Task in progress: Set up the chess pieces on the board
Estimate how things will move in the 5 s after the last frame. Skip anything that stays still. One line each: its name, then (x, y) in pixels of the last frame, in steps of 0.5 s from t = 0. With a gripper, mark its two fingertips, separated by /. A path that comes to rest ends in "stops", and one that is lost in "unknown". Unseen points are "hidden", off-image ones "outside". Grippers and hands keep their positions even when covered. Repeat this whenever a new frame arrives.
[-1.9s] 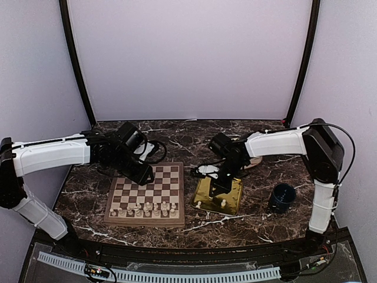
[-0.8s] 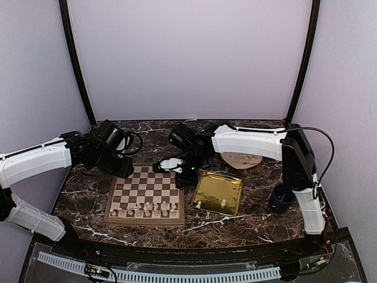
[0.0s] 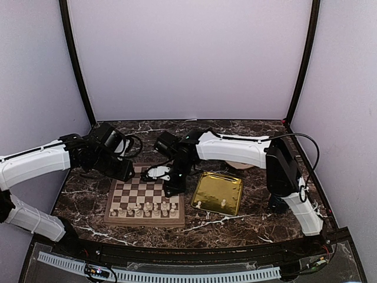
white chess pawn: (167, 195) (167, 195) (167, 195) (158, 195) (147, 194) (135, 194) (132, 199) (131, 204) stops
robot's left gripper: (126, 173)/(134, 175) (152, 182)/(158, 186) (166, 187)/(172, 191) (165, 193)/(169, 196) (161, 194)/(164, 196) (139, 193)/(142, 194) (130, 199)/(133, 200) (131, 202)/(134, 203) (132, 203)/(135, 204) (130, 202)/(136, 205) (134, 182)/(140, 184)
robot's right gripper: (167, 197)/(168, 192) (207, 175)/(208, 170) (220, 177)/(221, 172) (220, 177)/(221, 172) (220, 177)/(221, 173) (219, 178)/(221, 173) (219, 180)/(220, 175) (219, 180)/(220, 176) (219, 181)/(220, 176) (219, 181)/(220, 176) (222, 181)/(223, 176)

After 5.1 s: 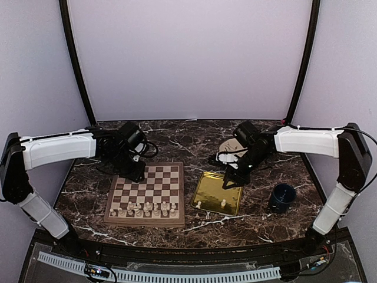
white chess pawn: (223, 203) (223, 203) (222, 202) (218, 194) (196, 182) (175, 190) (172, 194) (172, 194) (172, 194) (171, 194) (169, 195)
robot's left gripper: (137, 177)/(143, 179) (146, 166)/(153, 169) (147, 166)/(154, 169) (146, 169)/(153, 172) (139, 171)/(146, 173) (134, 172)/(141, 174) (135, 174)/(143, 177) (162, 183)/(167, 187) (173, 186)/(178, 190) (170, 191)/(174, 194) (168, 193)/(171, 195)
robot's right gripper: (224, 188)/(224, 182) (224, 204)/(224, 198) (222, 202)/(222, 200) (217, 194)/(218, 193) (195, 182)/(195, 180) (174, 192)/(174, 190) (178, 197)/(178, 192) (215, 187)/(216, 181) (223, 187)/(224, 181) stops

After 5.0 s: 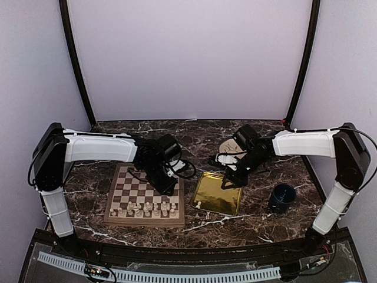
white chess pawn: (170, 195) (153, 195) (134, 193) (124, 199) (123, 204) stops
robot's left gripper: (169, 193)/(172, 195) (156, 195)/(158, 197) (134, 190)/(136, 192) (124, 197)/(127, 198) (123, 201)/(125, 202) (121, 201)/(126, 203) (131, 180)/(138, 182) (179, 182)/(183, 185) (195, 201)/(200, 203) (200, 202)/(204, 205) (202, 204)/(205, 205)
robot's right gripper: (222, 188)/(224, 182) (222, 188)/(224, 182) (222, 188)/(223, 182) (222, 190)/(223, 184) (222, 191)/(223, 185) (222, 191)/(223, 185) (214, 191)/(215, 185) (225, 178)/(227, 173) (231, 169)/(234, 164) stops

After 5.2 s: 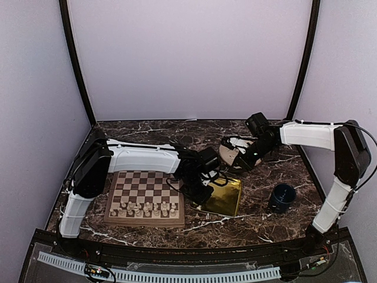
white chess pawn: (199, 206) (201, 200) hidden hidden hidden hidden (163, 180) (163, 180) hidden hidden hidden
robot's left gripper: (202, 204)/(204, 205) (204, 192)/(207, 193) (179, 178)/(182, 179) (163, 171)/(165, 172) (163, 175)/(166, 176) (162, 175)/(167, 177) (163, 168)/(170, 171) (160, 176)/(166, 178) (159, 178)/(165, 180) (160, 180)/(163, 181) (148, 179)/(151, 180)

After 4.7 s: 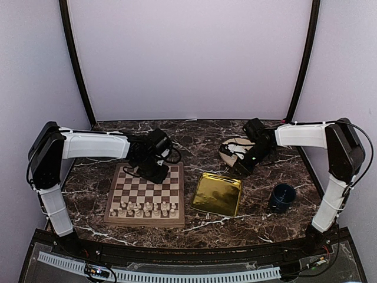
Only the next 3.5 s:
white chess pawn: hidden hidden (112, 197) (114, 201) (114, 204) stops
robot's left gripper: (159, 180)/(162, 181) (134, 184)/(137, 185) (116, 192)/(119, 193) (113, 198)/(116, 199) (113, 203)/(116, 203) (111, 204)/(118, 206) (113, 188)/(120, 190) (128, 135)/(138, 139)
robot's right gripper: (231, 177)/(233, 172) (230, 177)/(233, 172) (230, 178)/(233, 173) (230, 178)/(233, 173) (230, 179)/(233, 174) (231, 179)/(233, 175) (230, 174)/(233, 169) (240, 123)/(257, 109)

